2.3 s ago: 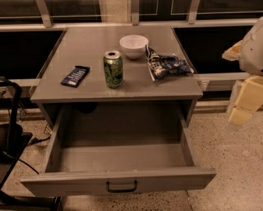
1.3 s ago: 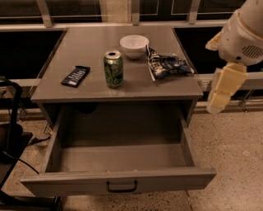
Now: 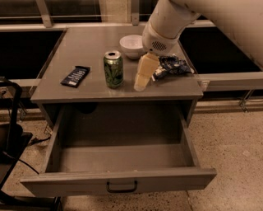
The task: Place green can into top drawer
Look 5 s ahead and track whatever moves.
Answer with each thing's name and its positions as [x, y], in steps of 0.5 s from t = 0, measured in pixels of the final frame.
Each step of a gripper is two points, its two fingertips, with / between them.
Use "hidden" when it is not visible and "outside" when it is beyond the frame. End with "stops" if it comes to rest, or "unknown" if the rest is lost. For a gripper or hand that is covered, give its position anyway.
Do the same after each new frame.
robot gripper with yellow fingers: [138, 89]/[144, 44] [135, 88]/[141, 43] [129, 86]/[136, 43] [122, 81]/[131, 42] [115, 80]/[125, 43] [108, 81]/[117, 46] [103, 83]/[111, 47] [101, 83]/[108, 47] [101, 82]/[109, 47] [102, 81]/[111, 46] [104, 78]/[113, 44]

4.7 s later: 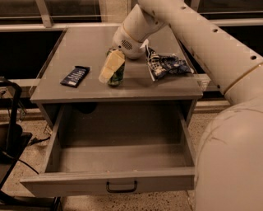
robot gripper with yellow fingers: [103, 80]/[111, 46] [104, 76]/[113, 41] [106, 70]/[114, 35] [106, 66]/[115, 31] [107, 68]/[117, 33] [109, 72]/[119, 37] [109, 75]/[120, 42] [108, 78]/[119, 44] [105, 81]/[115, 47] [102, 81]/[111, 51] [101, 76]/[106, 58]

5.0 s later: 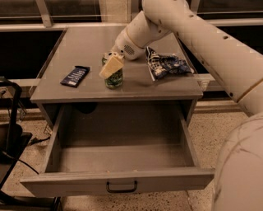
green can: [112, 70] [112, 70] [112, 69] [111, 68] [111, 61] [113, 59] [113, 63] [110, 62] [107, 61] [104, 73] [103, 85]
robot gripper with yellow fingers: [101, 76]/[106, 58] [102, 75]/[107, 59] [102, 73]/[106, 58] [101, 71]/[105, 56] [101, 65]/[105, 49] [101, 63]/[105, 47] [100, 67]/[104, 49] [96, 66]/[101, 47] [92, 67]/[98, 46] [89, 79]/[96, 56] [89, 91]/[95, 67]

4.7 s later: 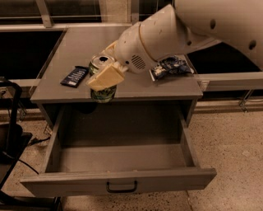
green can: [103, 79] [103, 88] [106, 98] [109, 105] [110, 115] [110, 127] [112, 136] [113, 136] [114, 136] [115, 138] [116, 143]
robot gripper with yellow fingers: [88, 84]/[95, 61] [89, 95]/[96, 71] [93, 106]/[98, 81] [96, 113]/[101, 89] [97, 123]/[102, 98] [99, 136]/[103, 111] [101, 144]/[105, 121] [103, 145]/[106, 123] [104, 144]/[107, 123] [105, 146]/[108, 125] [107, 152]/[110, 131]

